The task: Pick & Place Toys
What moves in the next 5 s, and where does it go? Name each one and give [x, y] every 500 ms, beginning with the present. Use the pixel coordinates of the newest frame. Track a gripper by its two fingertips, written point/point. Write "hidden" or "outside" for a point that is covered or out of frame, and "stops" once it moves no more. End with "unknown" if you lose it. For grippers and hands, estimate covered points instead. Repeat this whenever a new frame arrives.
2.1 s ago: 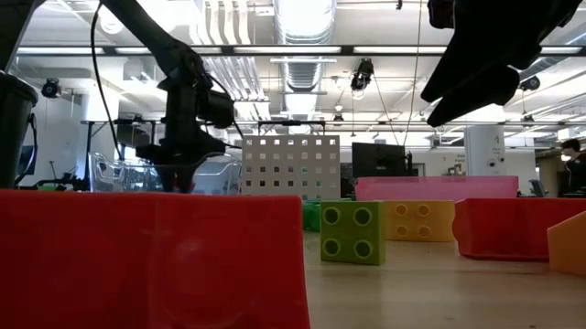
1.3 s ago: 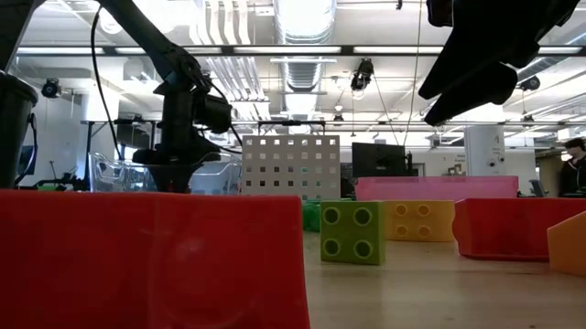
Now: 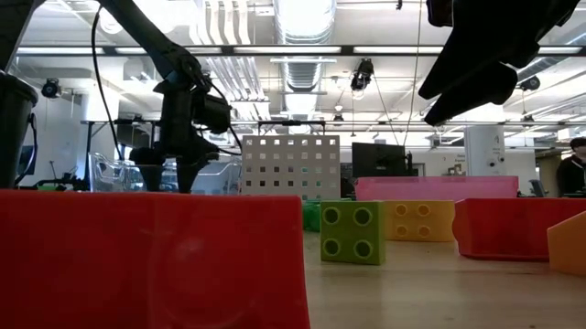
robot's left gripper: [154, 198]/[182, 198] [157, 174]/[176, 170] [156, 155]/[162, 148] [169, 148]/[166, 136] [156, 140]/[124, 122] [154, 134]/[128, 108] [137, 145]/[81, 131] [105, 175]/[2, 169] [107, 183]/[7, 187] [104, 184]/[23, 186] [107, 189]/[26, 191]

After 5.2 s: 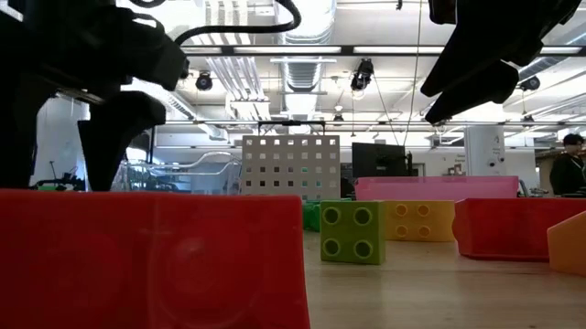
robot's left gripper: [98, 196]/[14, 199] [82, 198]/[9, 198] [83, 206]/[31, 209] [93, 210]/[14, 217] [86, 217]/outside [83, 215]/[21, 219] [114, 207]/[72, 216] [140, 204]/[108, 213] [159, 203]/[114, 216] [147, 180]/[97, 188] [145, 198]/[104, 211]

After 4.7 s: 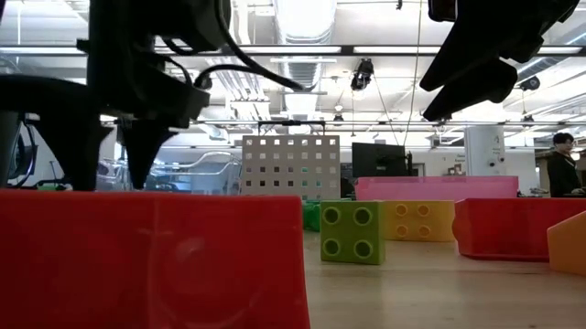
orange toy block: hidden hidden hidden hidden [170, 128] [194, 104] [182, 133] [169, 158] [167, 178] [158, 187] [153, 189]
robot's left gripper: [139, 188]/[89, 200] [143, 208]/[98, 219] [138, 223]/[104, 231] [148, 202]/[129, 206] [188, 117]/[179, 118] [193, 112]/[198, 113] [177, 137]/[188, 140] [166, 164]/[175, 167] [165, 183]/[174, 186] [150, 193]/[158, 197] [150, 193]/[158, 197]

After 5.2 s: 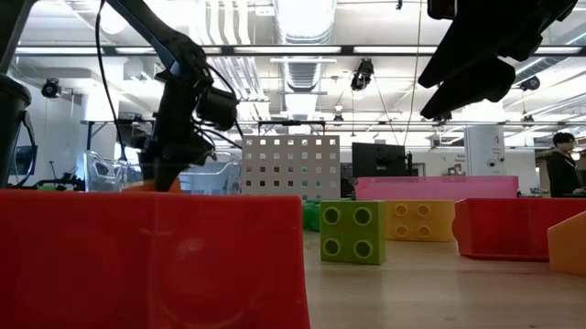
robot's left gripper: [149, 192]/[159, 198] [144, 188]/[160, 197] [168, 170]/[181, 177] [179, 148]/[176, 152] [173, 129]/[132, 118] [142, 119]/[14, 75] [120, 200]/outside [109, 217]/outside [91, 247]/outside [71, 265]/outside [64, 256]/outside
robot's right gripper: [421, 87]/[424, 116] [421, 87]/[424, 116] [421, 87]/[424, 116] [421, 87]/[424, 116] [421, 87]/[424, 116] [421, 87]/[424, 116] [421, 86]/[424, 116] [421, 86]/[423, 116] [420, 86]/[423, 116] [420, 86]/[423, 115] [416, 79]/[414, 107]

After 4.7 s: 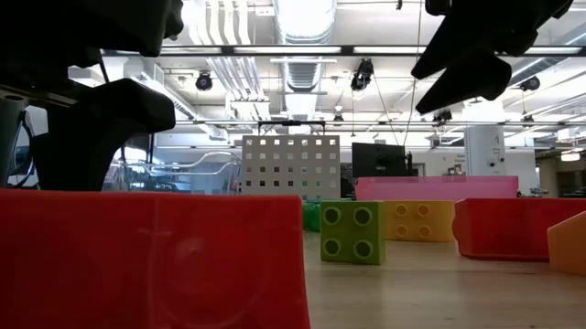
playing card box: hidden [48, 183] [66, 68] [114, 11] [117, 0] hidden hidden hidden hidden hidden [358, 19]
robot's left gripper: [67, 267]/outside [69, 222]/outside [94, 119]/outside [150, 42]/outside outside outside outside outside outside outside outside
robot's right gripper: [414, 79]/[418, 111] [423, 81]/[414, 106] [424, 41]/[385, 62] outside outside outside outside outside outside outside [375, 12]/[374, 14]

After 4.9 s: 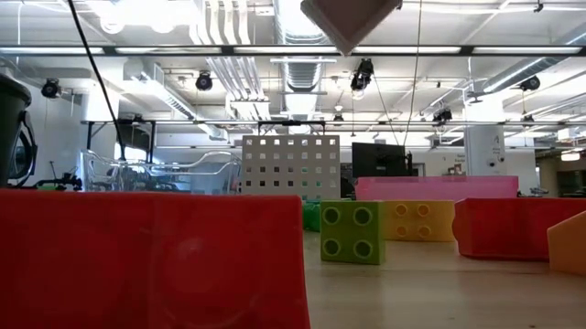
playing card box: [352, 5] [383, 73] [402, 119] [402, 145] [409, 161] [425, 171] [428, 172] [432, 174] [432, 174] [441, 186] [438, 187]
robot's left gripper: outside outside [222, 1]/outside [222, 3]/outside [220, 5]/outside [221, 5]/outside [220, 10]/outside outside outside outside outside
robot's right gripper: outside [384, 76]/[385, 77] [403, 117]/[405, 118] [407, 147]/[410, 148] [409, 162]/[412, 165] [412, 174]/[415, 176] [414, 176]/[417, 179] [417, 181]/[420, 184] [418, 183]/[421, 185] [414, 181]/[431, 194] [409, 174]/[428, 188]

